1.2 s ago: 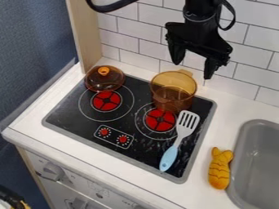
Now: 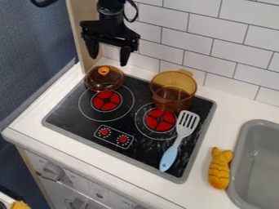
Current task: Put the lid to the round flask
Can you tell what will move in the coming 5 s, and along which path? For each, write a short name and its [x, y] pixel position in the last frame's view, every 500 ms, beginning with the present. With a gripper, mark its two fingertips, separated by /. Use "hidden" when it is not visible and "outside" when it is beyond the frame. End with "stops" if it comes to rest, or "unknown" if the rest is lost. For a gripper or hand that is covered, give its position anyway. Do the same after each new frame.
amber transparent lid: [105, 79] [105, 79] [105, 79] [104, 77] [109, 70] [132, 66] [167, 63] [178, 68] [174, 78] [172, 82] [173, 82]
black robot gripper: [94, 58]/[123, 66] [86, 70]/[114, 76] [88, 74]/[115, 80] [95, 72]/[109, 76] [99, 65]/[113, 68] [120, 61]/[135, 64] [155, 59]/[170, 62] [166, 64]/[181, 68] [163, 74]/[178, 79] [159, 72]/[177, 77] [155, 61]/[179, 68]

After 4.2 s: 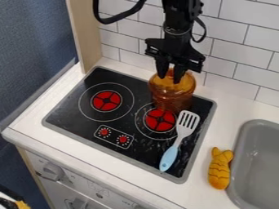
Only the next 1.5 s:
black robot gripper: [162, 79]/[176, 83] [158, 67]/[178, 74] [154, 56]/[179, 64] [149, 45]/[181, 54]

